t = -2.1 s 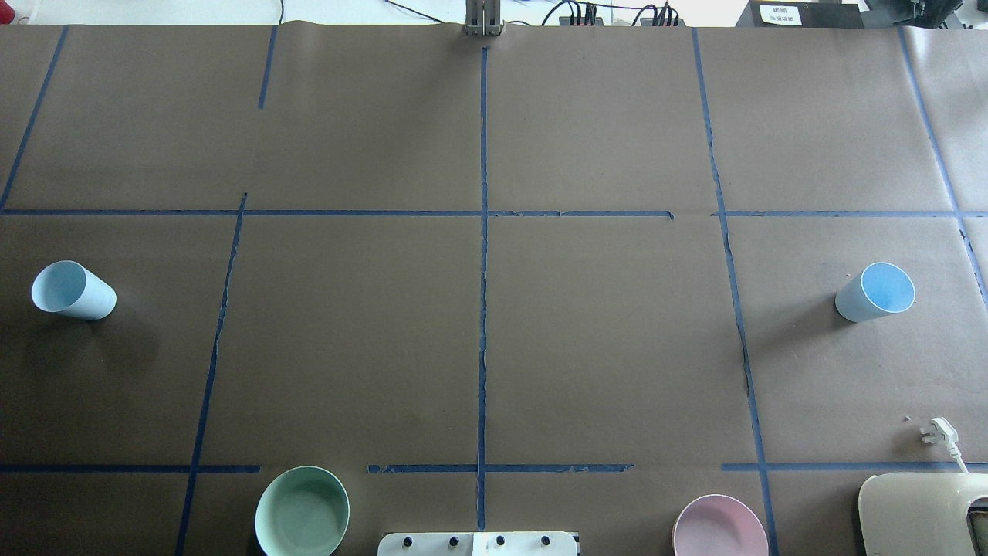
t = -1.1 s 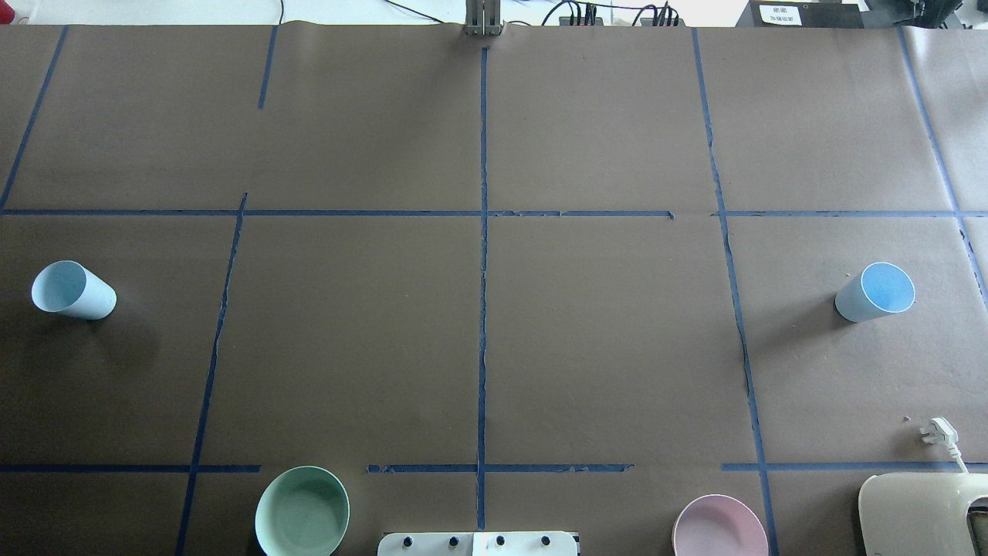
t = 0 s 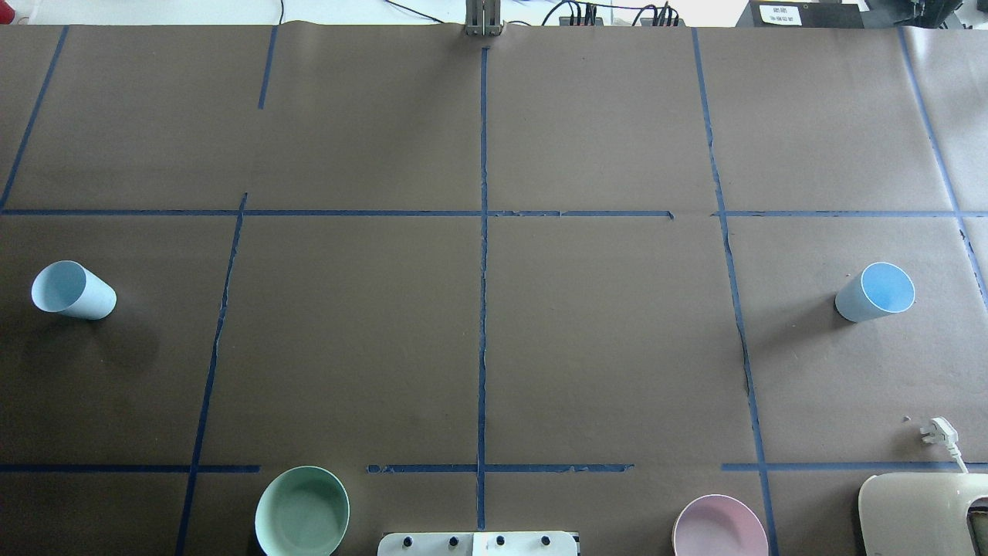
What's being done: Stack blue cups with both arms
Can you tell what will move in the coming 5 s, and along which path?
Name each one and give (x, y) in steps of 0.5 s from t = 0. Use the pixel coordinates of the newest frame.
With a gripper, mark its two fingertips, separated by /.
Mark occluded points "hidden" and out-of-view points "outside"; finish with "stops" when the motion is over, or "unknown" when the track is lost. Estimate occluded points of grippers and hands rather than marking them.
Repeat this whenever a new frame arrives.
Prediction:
pale blue cup: (73, 290) (73, 290) (73, 290) (73, 290) (73, 290) (73, 290) (77, 289) (105, 273) (188, 258) (364, 274) (475, 286)
robot's left gripper: outside outside outside/(33, 274) outside/(56, 285) (13, 293)/(68, 290) (23, 294)/(75, 292) (56, 293)/(65, 292) (88, 276)/(90, 276) (233, 262)/(235, 262) (395, 295)/(397, 294) (454, 295)/(456, 295)

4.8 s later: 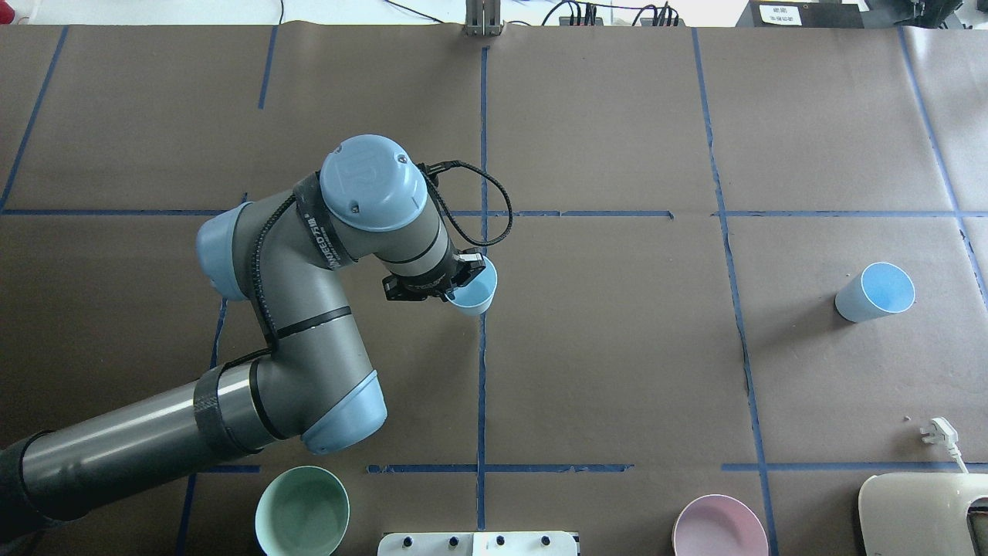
blue cup: (875, 292) (875, 292) (875, 292) (875, 292) (875, 292) (875, 292) (875, 292) (875, 292) (875, 292) (867, 287) (851, 276)
robot's left gripper: (446, 295)/(448, 294) (457, 300)/(459, 299) (455, 305)/(466, 302) (437, 307)/(487, 292) (381, 292)/(444, 269) (276, 279)/(347, 261) (206, 273)/(282, 255) (199, 272)/(276, 254) stops
robot's right gripper: outside outside outside outside outside (986, 212)/outside (905, 241)/(953, 245) (891, 280)/(940, 281) (886, 295)/(937, 295) (883, 298)/(930, 298) (891, 297)/(895, 297)

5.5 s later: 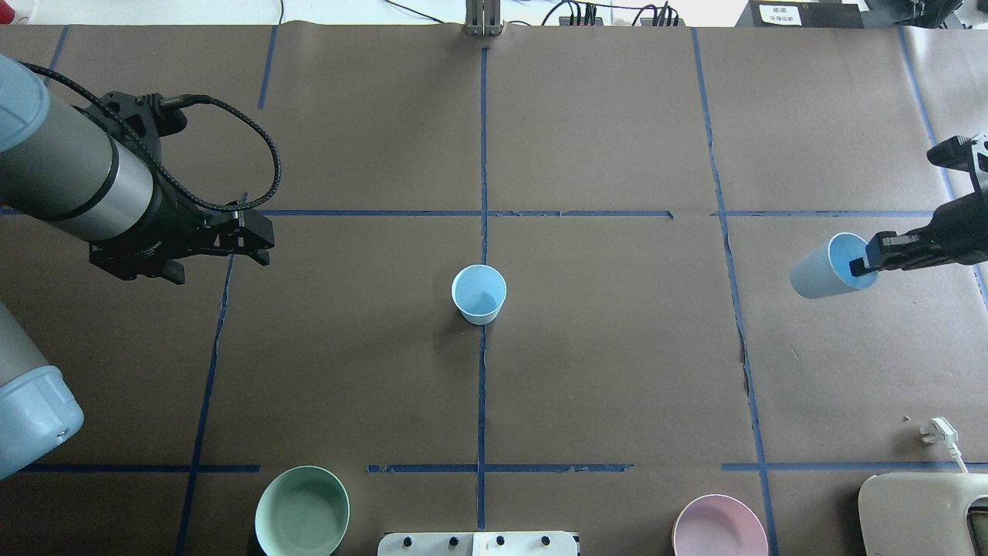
blue cup: (835, 266) (716, 217) (613, 202) (510, 263) (480, 286) (481, 282) (480, 285) stops
robot's left gripper: (182, 273)/(259, 258) (105, 258)/(184, 259) (30, 230)/(108, 242) outside/(48, 225) outside/(29, 222) outside/(28, 224) outside/(26, 226) outside/(24, 227) outside/(2, 228) outside outside
robot's right gripper: (843, 266)/(845, 266) (719, 216)/(721, 216) (566, 235)/(568, 235) (502, 288)/(505, 289) (504, 291)/(506, 291) (507, 286)/(509, 287) (504, 282)/(509, 283) (487, 272)/(530, 278) (541, 248)/(606, 256) (702, 214)/(768, 207) (907, 201)/(965, 185)

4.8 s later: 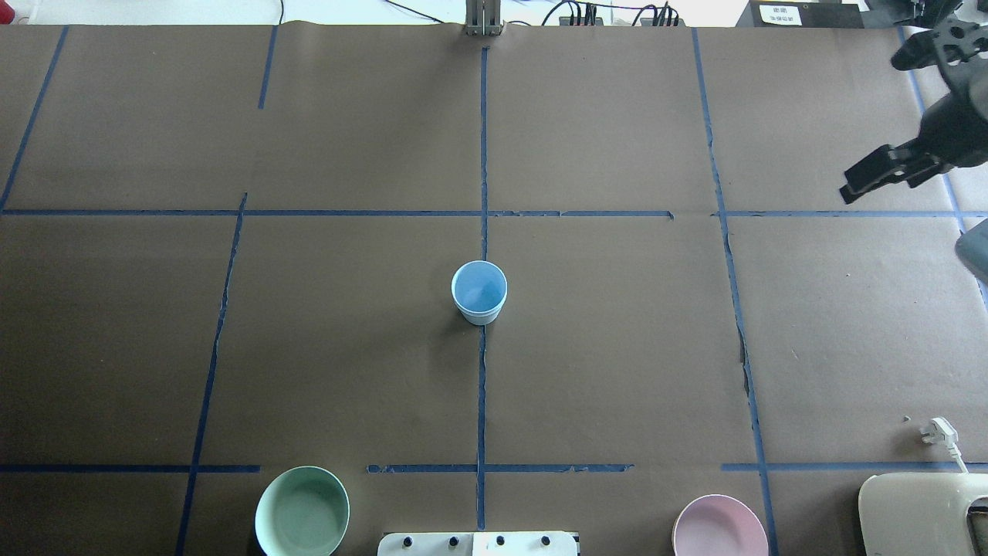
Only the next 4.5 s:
robot's right gripper: (832, 201)/(893, 186) outside outside outside outside outside outside stops

